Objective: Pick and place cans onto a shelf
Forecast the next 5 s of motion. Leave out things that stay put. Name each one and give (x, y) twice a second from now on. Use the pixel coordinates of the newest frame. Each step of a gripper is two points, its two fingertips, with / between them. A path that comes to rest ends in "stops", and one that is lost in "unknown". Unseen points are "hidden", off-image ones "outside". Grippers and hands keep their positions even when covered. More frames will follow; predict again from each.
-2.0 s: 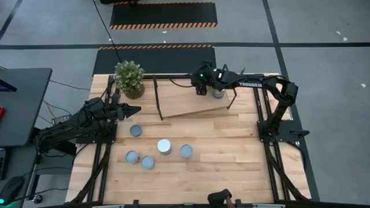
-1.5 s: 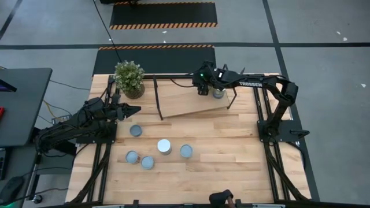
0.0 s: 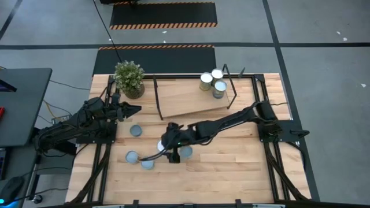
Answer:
tall silver-topped can: (164, 147) (164, 147) (164, 146) (168, 139) (177, 121) (185, 104) (192, 97) (197, 95) hidden hidden hidden
robot's right gripper: (162, 153)/(162, 137) (161, 155)/(160, 139) (163, 152)/(162, 136) (163, 151)/(162, 138) (165, 139)/(164, 126) (183, 110)/(184, 99) (194, 101)/(196, 91) (198, 102)/(201, 91) (206, 98)/(208, 86) (191, 96)/(192, 83) (200, 95)/(201, 83)

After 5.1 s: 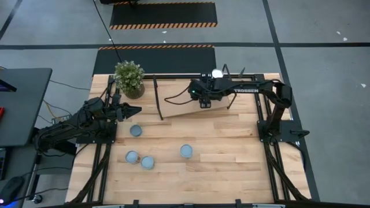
robot's left gripper: (142, 109)/(141, 110) (142, 108)/(141, 110) (142, 108)/(141, 110) (142, 109)/(141, 110) (142, 108)/(141, 110) (142, 109)/(141, 110) (142, 110)/(141, 111) (142, 110)/(141, 111) (142, 110)/(141, 111) (142, 111)/(141, 112) (145, 115)/(144, 118)
robot's right gripper: (202, 95)/(202, 83) (188, 96)/(188, 83) (190, 90)/(191, 78) (199, 94)/(200, 82) (189, 97)/(191, 84) (196, 94)/(196, 82) (202, 95)/(202, 82) (197, 90)/(197, 78) (200, 90)/(201, 78) (191, 115)/(191, 102) (183, 133)/(182, 120)

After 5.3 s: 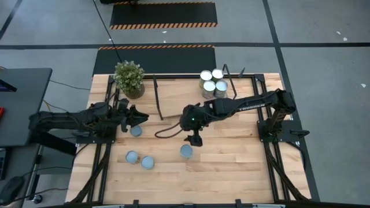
robot's left gripper: (149, 116)/(148, 119) (153, 126)/(153, 129) (151, 145)/(153, 148) (146, 153)/(148, 158) (140, 160)/(140, 168) (141, 157)/(141, 171) (149, 156)/(151, 169) (148, 156)/(150, 169) (152, 153)/(155, 163) (173, 125)/(174, 136) (189, 98)/(188, 108)
robot's right gripper: (184, 140)/(183, 127) (195, 150)/(193, 136) (186, 154)/(184, 139) (187, 151)/(185, 135) (185, 150)/(183, 134) (185, 150)/(183, 134) (184, 150)/(183, 134) (183, 149)/(183, 133) (187, 142)/(187, 126) (196, 119)/(200, 106) (209, 105)/(218, 96)

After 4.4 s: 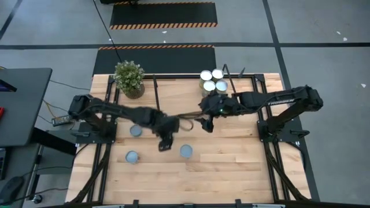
robot's left gripper: (170, 131)/(171, 142) (186, 103)/(186, 113) (193, 89)/(193, 98) (196, 95)/(196, 105) (197, 92)/(198, 105) (192, 91)/(191, 104) (188, 80)/(189, 94) (193, 90)/(196, 102) (195, 88)/(199, 100) (196, 89)/(199, 100) (193, 94)/(191, 101)
robot's right gripper: (195, 120)/(198, 106) (206, 107)/(214, 96) (215, 104)/(225, 95) (215, 104)/(225, 95) (214, 104)/(224, 95) (214, 104)/(224, 95) stops

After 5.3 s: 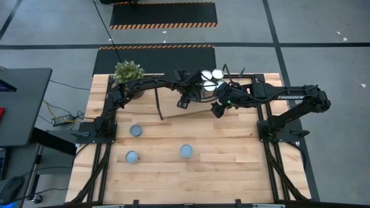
robot's left gripper: (193, 93)/(191, 100) (187, 86)/(192, 93) (185, 89)/(190, 94) (187, 93)/(189, 95) (189, 93)/(189, 93) (198, 96)/(198, 96) (200, 93)/(198, 98) (197, 93)/(196, 99) (188, 104)/(190, 109) (194, 100)/(196, 105) (193, 87)/(195, 91)
robot's right gripper: (212, 105)/(221, 95) (211, 105)/(220, 95) (211, 105)/(220, 95) (211, 105)/(219, 95) (211, 106)/(219, 95) (211, 105)/(219, 95) (210, 105)/(219, 95) (210, 105)/(219, 95) (210, 106)/(219, 96) (210, 106)/(219, 96) (218, 110)/(226, 100)

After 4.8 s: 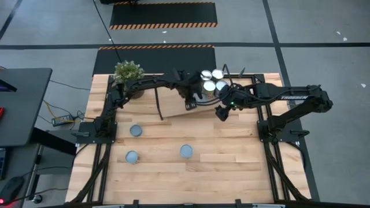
robot's left gripper: (192, 97)/(193, 101) (195, 70)/(198, 73) (198, 63)/(201, 65) (202, 70)/(203, 72) (202, 74)/(204, 76) (202, 74)/(204, 76) (203, 71)/(204, 72) (192, 102)/(192, 103) (169, 134)/(169, 135) (164, 146)/(164, 148) (142, 155)/(142, 157)
robot's right gripper: (215, 108)/(223, 98) (219, 115)/(227, 104) (219, 103)/(229, 94) (219, 102)/(229, 93) (219, 102)/(229, 93) (219, 102)/(229, 93) (220, 106)/(229, 96) (220, 121)/(226, 108) (216, 139)/(220, 126) stops

